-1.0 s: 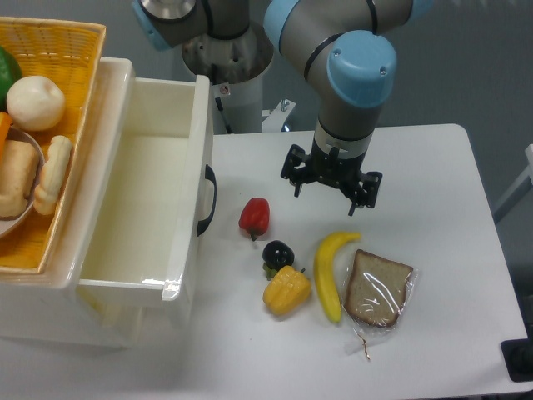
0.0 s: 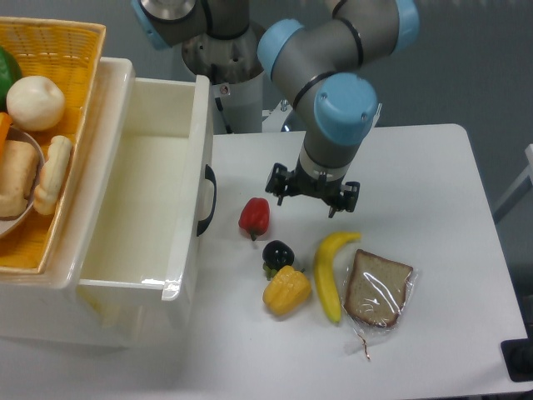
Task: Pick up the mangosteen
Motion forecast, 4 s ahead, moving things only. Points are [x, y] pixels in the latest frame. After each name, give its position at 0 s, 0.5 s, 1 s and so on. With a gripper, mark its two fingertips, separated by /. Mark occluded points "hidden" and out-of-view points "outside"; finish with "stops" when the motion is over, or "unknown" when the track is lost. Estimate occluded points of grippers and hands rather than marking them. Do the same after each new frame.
dark purple mangosteen: [277, 257] [277, 257] [277, 257] [277, 257] [277, 257] [282, 253] [293, 244] [304, 236] [310, 231]
gripper: [329, 211]/[282, 199] [313, 228]/[267, 226] [303, 249]/[259, 245] [300, 259]/[258, 251] [297, 261]/[256, 250] [288, 260]/[265, 253] [287, 257]/[279, 255] [308, 243]/[299, 239] [320, 227]/[312, 222]

